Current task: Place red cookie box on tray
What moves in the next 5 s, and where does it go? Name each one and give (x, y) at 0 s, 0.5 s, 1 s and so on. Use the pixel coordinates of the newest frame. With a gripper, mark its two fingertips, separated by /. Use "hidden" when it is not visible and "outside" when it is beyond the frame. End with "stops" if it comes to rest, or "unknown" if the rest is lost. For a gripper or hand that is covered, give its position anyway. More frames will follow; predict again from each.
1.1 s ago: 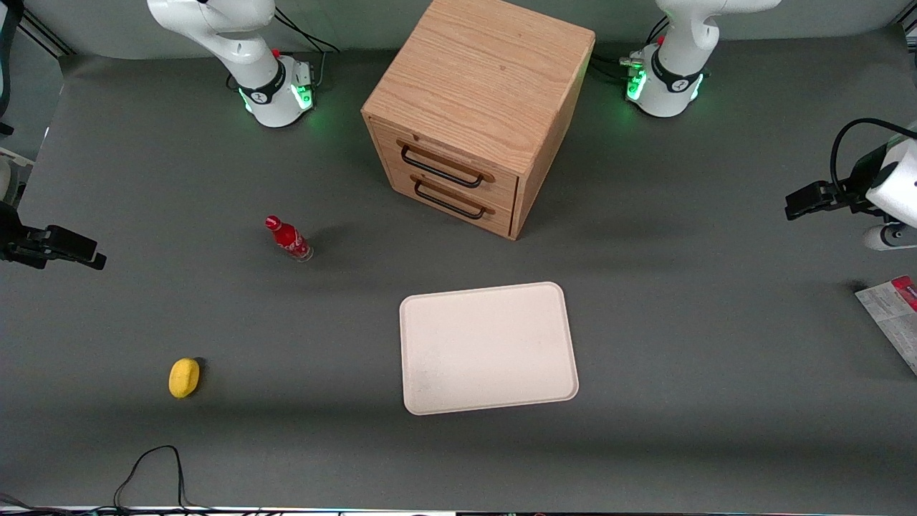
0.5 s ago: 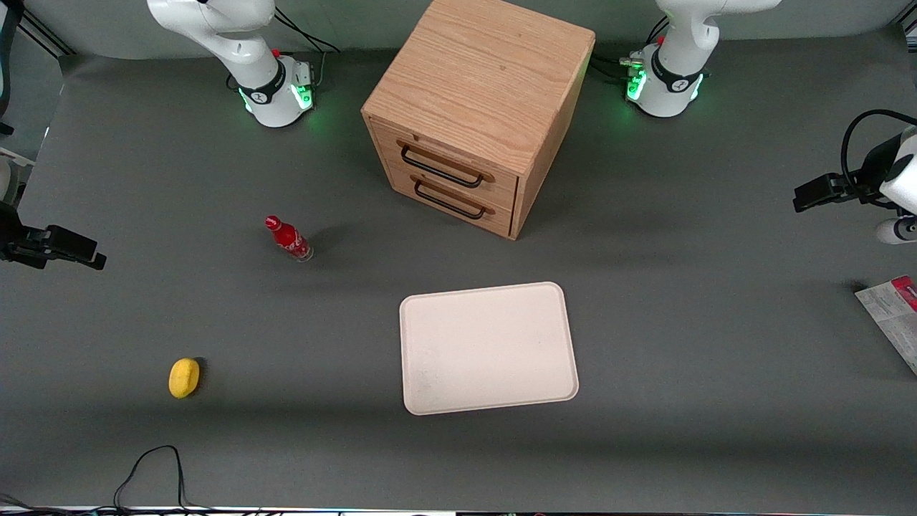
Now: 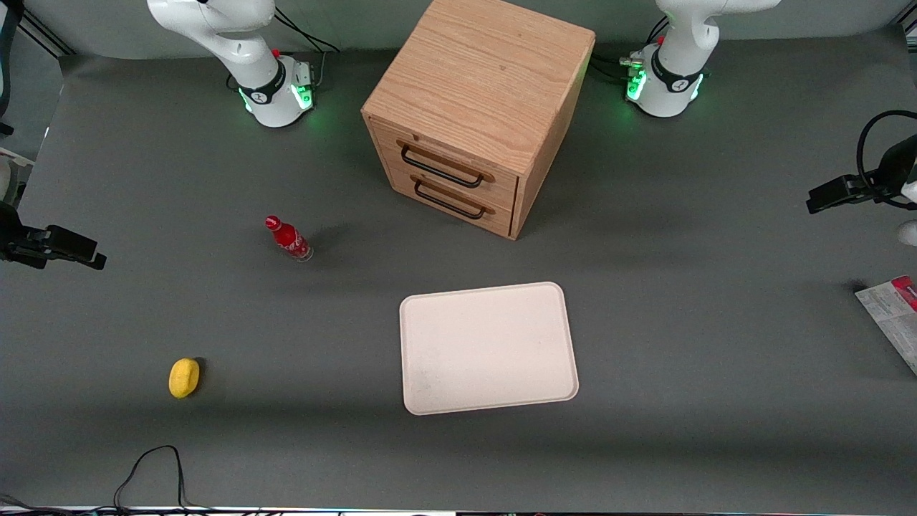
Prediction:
gripper: (812, 208)/(872, 197) (888, 223)/outside outside outside outside (916, 323)/outside (901, 324)/outside (901, 323)/outside (914, 319)/outside outside outside

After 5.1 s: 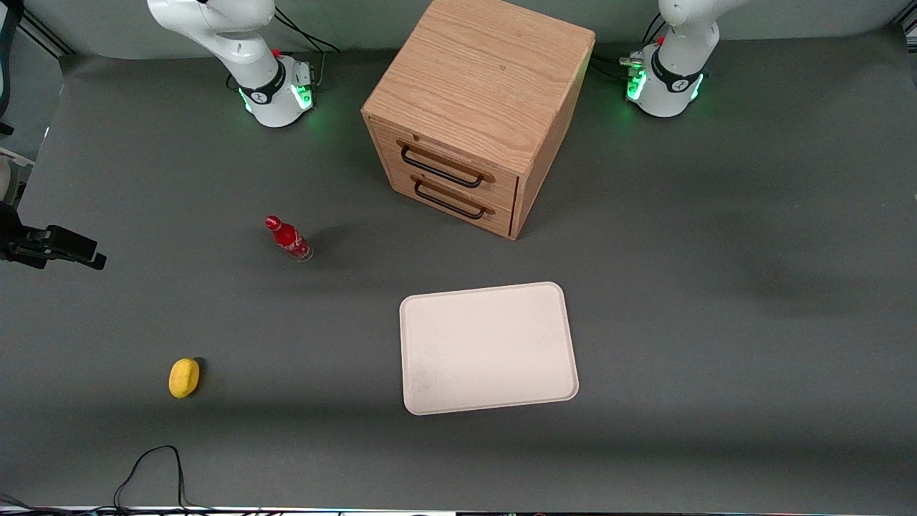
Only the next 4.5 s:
red cookie box: hidden (861, 238) (683, 288) (572, 321) (560, 336) stops
gripper: outside (912, 234)/(916, 234) (645, 277)/(648, 277) (567, 312)/(569, 312) (554, 329)/(556, 329) (551, 328)/(553, 328) (545, 329)/(561, 327) (546, 329)/(587, 324) (627, 295)/(675, 288) (744, 237)/(798, 233)

